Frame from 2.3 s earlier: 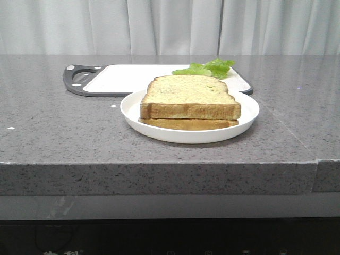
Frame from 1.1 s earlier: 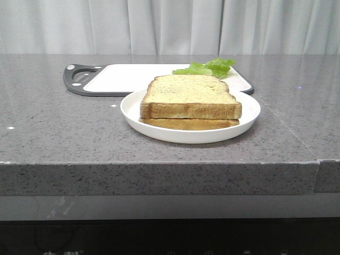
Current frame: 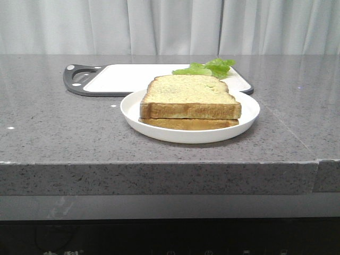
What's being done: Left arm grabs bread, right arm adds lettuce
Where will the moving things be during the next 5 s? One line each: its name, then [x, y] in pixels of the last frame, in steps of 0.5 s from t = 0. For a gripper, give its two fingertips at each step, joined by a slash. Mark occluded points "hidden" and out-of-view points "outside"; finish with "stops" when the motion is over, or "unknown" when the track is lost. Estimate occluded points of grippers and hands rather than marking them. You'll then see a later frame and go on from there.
top slice of bread: [190, 98] [190, 98] [190, 98] [190, 98] [190, 98] [186, 92] [152, 68] [73, 28] [57, 31] [41, 33] [28, 35]
robot's left gripper: outside outside [92, 44]/[120, 24] [139, 84]/[164, 68] [145, 101]/[167, 87] [155, 94]/[159, 92] [135, 21]/[137, 19] outside outside stops
robot's right gripper: outside outside outside outside outside outside outside outside [327, 20]/outside [251, 32]/[272, 42] [223, 58]/[239, 66]

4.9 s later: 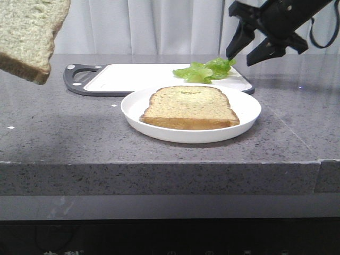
top slice of bread: [28, 35] [27, 35] [25, 36] [26, 34] [27, 30] [27, 30] [27, 30] [46, 29] [80, 27] [114, 26] [161, 51]
green lettuce leaf: [205, 71] [200, 71] [195, 57] [191, 13] [170, 31] [171, 62] [180, 86] [186, 92] stops
robot's left gripper: outside outside outside outside outside outside outside outside outside outside [156, 24]/[158, 23]
robot's right gripper: [228, 54]/[245, 63] [206, 66]/[217, 71] [209, 61]/[211, 63] outside/[225, 2] [204, 30]/[206, 31] [203, 71]/[205, 72] [216, 78]/[230, 83] [320, 11]/[339, 25] outside stops

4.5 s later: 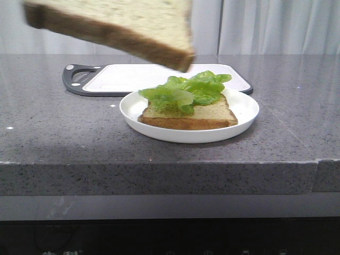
top slice of bread: [116, 25] [163, 52] [192, 72] [192, 80] stops
green lettuce leaf: [186, 92] [186, 94] [186, 97] [186, 100] stops
robot's left gripper: outside [157, 26]/[159, 24] [159, 70]/[160, 68] [149, 82]/[160, 67] [89, 46]/[106, 31] outside stops

